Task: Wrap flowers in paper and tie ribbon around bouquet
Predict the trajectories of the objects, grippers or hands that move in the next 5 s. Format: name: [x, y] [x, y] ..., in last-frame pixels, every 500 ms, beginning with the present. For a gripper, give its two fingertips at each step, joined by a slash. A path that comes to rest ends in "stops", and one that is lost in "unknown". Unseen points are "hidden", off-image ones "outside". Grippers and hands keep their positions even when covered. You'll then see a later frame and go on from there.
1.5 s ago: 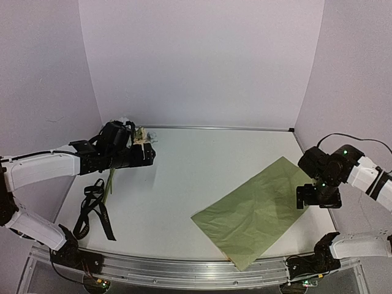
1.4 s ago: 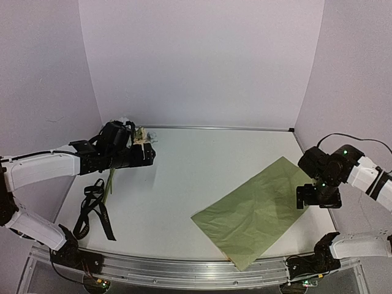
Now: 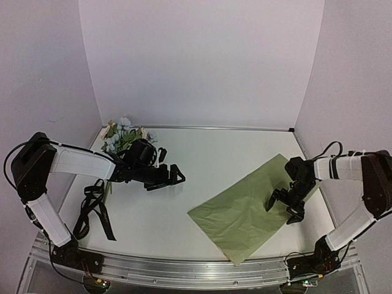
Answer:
green and tan wrapping paper: [253, 208] [245, 200] [236, 193] [228, 186] [228, 186] [227, 184] [210, 174] [200, 170] [207, 181] [207, 184] [205, 184]
robot's left gripper: [166, 184]/[184, 179] [161, 192]/[178, 185] [166, 202]/[178, 190] [180, 215]/[191, 202] [186, 214]/[194, 203] [193, 203]/[194, 201] [179, 183]/[179, 183] [178, 187]/[178, 187] [220, 205]/[220, 205] [230, 239]/[230, 239] [225, 248]/[225, 248]
robot's right gripper: [268, 210]/[288, 223] [239, 197]/[260, 206] [235, 200]/[258, 208] [235, 201]/[258, 209] [235, 203]/[258, 211] [236, 204]/[258, 212] [244, 196]/[266, 206] [254, 198]/[273, 208] [245, 189]/[257, 199] [230, 172]/[241, 186] [251, 170]/[268, 187]

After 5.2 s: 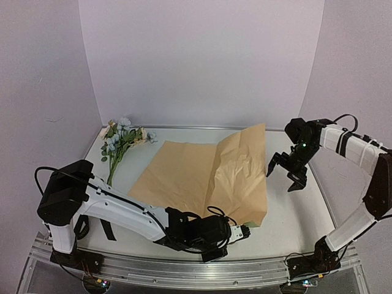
green and tan wrapping paper: [204, 184] [186, 198] [180, 202] [186, 197] [201, 186] [206, 183] [207, 187] [208, 192] stops
robot's left gripper: [224, 246]/[224, 247] [211, 255]/[211, 255] [210, 258]/[210, 258] [201, 256]/[202, 256] [199, 243]/[199, 243] [196, 233]/[199, 242] [184, 229]/[192, 248] [162, 209]/[179, 216] [141, 192]/[157, 190] [140, 190]/[157, 188] [111, 168]/[128, 163]
robot's right gripper: [268, 176]/[289, 190] [275, 186]/[298, 199] [244, 192]/[265, 205] [247, 202]/[247, 202] [262, 208]/[262, 208] [264, 209]/[266, 210] [264, 212]/[278, 220] [262, 226]/[274, 230] [245, 228]/[256, 229] [249, 219]/[269, 221] [259, 218]/[284, 212]

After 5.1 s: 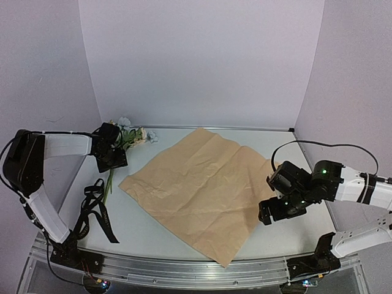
blue and peach flower bunch: [121, 145] [121, 145] [121, 143] [121, 137] [127, 123] [178, 107] [207, 127] [211, 140] [211, 144] stops
robot's left gripper: [109, 168]/[125, 163] [106, 171]/[119, 168] [109, 165]/[118, 163] [115, 159]/[116, 159] [119, 144]/[121, 143] [173, 123]/[174, 122] [209, 152]/[210, 152] [209, 161]/[210, 161] [206, 167]/[213, 166] [197, 163]/[213, 160] [147, 180]/[164, 174]
robot's right gripper: [260, 218]/[284, 211] [263, 223]/[287, 215] [262, 224]/[286, 217] [261, 222]/[284, 216] [262, 219]/[286, 214] [268, 214]/[292, 213] [274, 216]/[297, 216] [274, 218]/[298, 218] [273, 220]/[297, 220] [271, 222]/[293, 218] [267, 231]/[284, 217]

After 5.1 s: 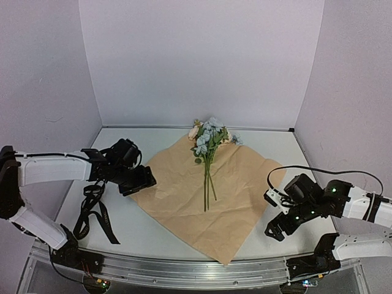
blue and peach flower bunch: [211, 146] [211, 146] [211, 146] [210, 146] [209, 146] [209, 146] [208, 147] [209, 149] [210, 153] stops
robot's left gripper: [139, 189]/[156, 182] [130, 204]/[141, 198] [134, 203]/[140, 199] [134, 195]/[134, 195] [133, 195]/[134, 195] [132, 196]/[133, 196] [131, 198]/[131, 198] [122, 194]/[126, 191] [119, 178]/[125, 174] [116, 176]/[129, 172] [155, 187]/[160, 187]
robot's right gripper: [266, 233]/[283, 217] [264, 238]/[276, 218] [263, 241]/[273, 218] [262, 248]/[264, 220] [240, 253]/[235, 225] [226, 250]/[221, 226] [221, 237]/[220, 234] [216, 234]/[216, 233] [220, 207]/[220, 207] [215, 201]/[215, 201] [214, 194]/[214, 194]

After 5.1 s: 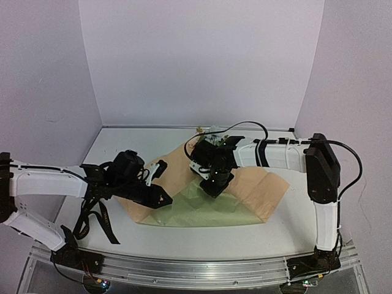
robot's left gripper: [167, 200]/[171, 201] [173, 214]/[175, 215] [173, 216]/[175, 217] [174, 215]/[176, 216] [175, 215]/[176, 216] [175, 215]/[176, 215] [170, 215]/[174, 216] [177, 219]/[180, 220] [172, 222]/[175, 224] [161, 221]/[163, 221] [144, 221]/[147, 221]
robot's right gripper: [213, 191]/[214, 191] [212, 188]/[213, 187] [211, 191]/[218, 184] [220, 190]/[230, 185] [229, 210]/[233, 209] [234, 215]/[237, 214] stops

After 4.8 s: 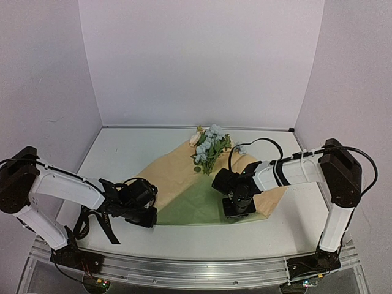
robot's left gripper: [152, 221]/[155, 221] [141, 221]/[144, 221] [144, 204]/[149, 205] [185, 201]/[188, 202] [226, 215]/[228, 217] [235, 221]/[236, 222] stops
robot's right gripper: [235, 215]/[236, 215] [235, 215]/[237, 215] [230, 204]/[244, 203] [253, 214]/[269, 215] [256, 213]/[272, 219] [257, 212]/[270, 219] [254, 213]/[266, 219] [257, 215]/[265, 221] [260, 218]/[263, 220] [263, 219]/[266, 221] [262, 215]/[270, 220]

